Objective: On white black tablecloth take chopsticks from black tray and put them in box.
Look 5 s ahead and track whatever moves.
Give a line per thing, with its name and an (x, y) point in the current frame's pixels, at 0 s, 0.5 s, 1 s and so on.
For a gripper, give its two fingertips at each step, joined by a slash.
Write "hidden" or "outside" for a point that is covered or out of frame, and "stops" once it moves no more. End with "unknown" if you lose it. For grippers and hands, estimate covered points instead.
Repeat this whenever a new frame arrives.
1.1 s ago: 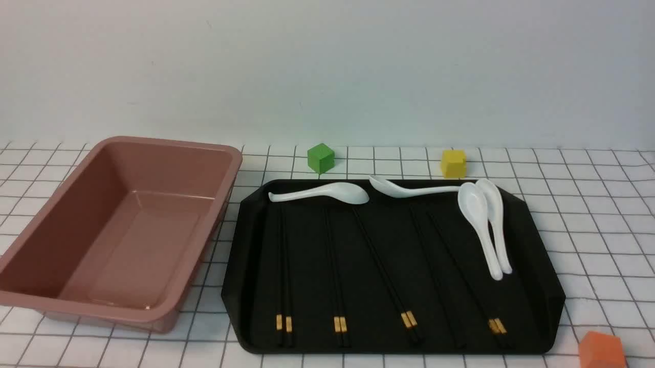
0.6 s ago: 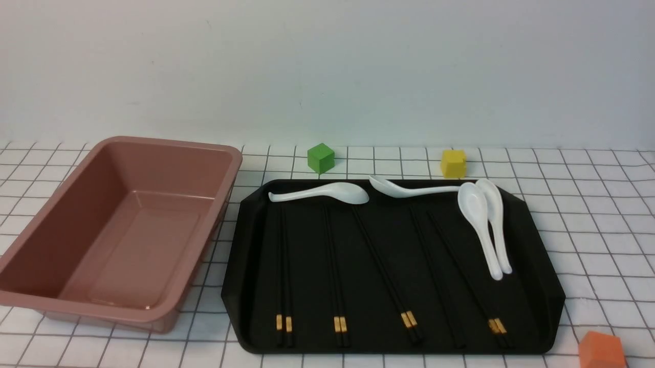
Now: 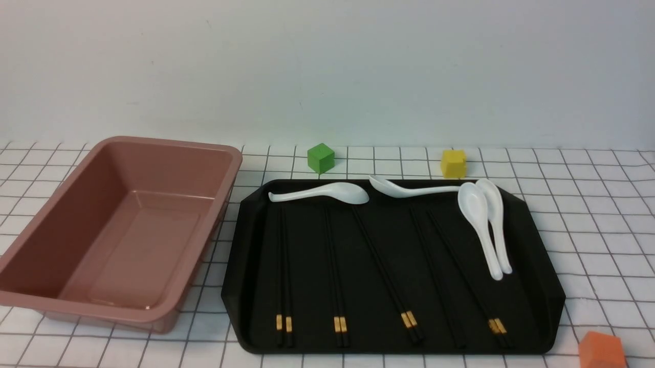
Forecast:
pair of black chopsticks with gold bands: (283, 276) (283, 276) (283, 276) (283, 276) (283, 276) (283, 276) (283, 276) (286, 276) (290, 276) (202, 207) (137, 177)
robot's left gripper: outside outside outside (60, 364)/(41, 344) outside (201, 341)/(201, 341) (280, 298)/(298, 297) (273, 297)/(302, 294) (281, 311)/(299, 310) (276, 254)/(287, 253) (90, 209)/(103, 208)

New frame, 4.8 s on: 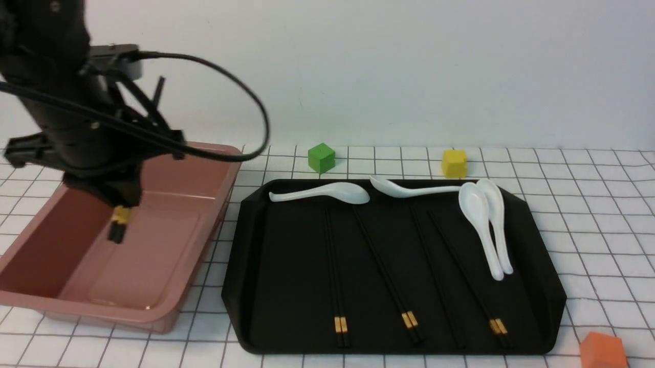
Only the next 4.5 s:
pair of black chopsticks with gold bands: (139, 158) (132, 215) (149, 249) stops
robot's left gripper: (121, 198)/(135, 197) (109, 246)/(124, 247) (94, 206)/(94, 206) (35, 210)/(35, 210) outside (1, 291)/(1, 291) (3, 355)/(4, 355) outside stops

